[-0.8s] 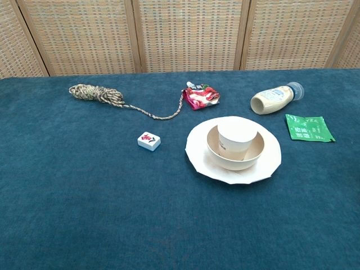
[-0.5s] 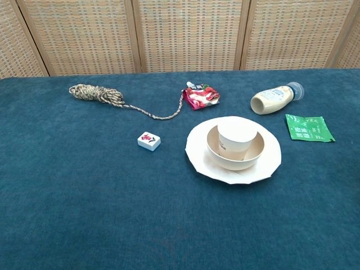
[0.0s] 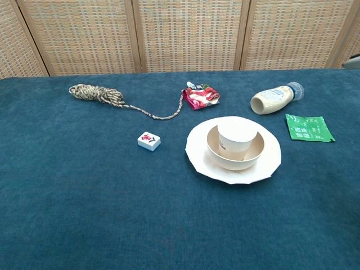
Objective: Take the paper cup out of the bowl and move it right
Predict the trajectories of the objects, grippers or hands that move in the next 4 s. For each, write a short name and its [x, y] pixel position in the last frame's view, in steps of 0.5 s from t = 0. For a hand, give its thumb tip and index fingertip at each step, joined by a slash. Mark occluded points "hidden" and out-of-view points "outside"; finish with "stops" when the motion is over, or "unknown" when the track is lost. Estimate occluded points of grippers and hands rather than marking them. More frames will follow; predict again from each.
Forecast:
white paper cup: [236, 141] [236, 141] [236, 141] [236, 141] [234, 141] [246, 94] [298, 92] [348, 117] [353, 131]
five-fingered robot hand: [359, 124]/[343, 65] [276, 148]/[250, 92] [238, 147]/[217, 103] [238, 146]/[220, 110] [236, 145]/[224, 120] [248, 99]/[237, 73] [300, 95]/[292, 71] [354, 119]/[346, 96] [359, 129]/[345, 99]

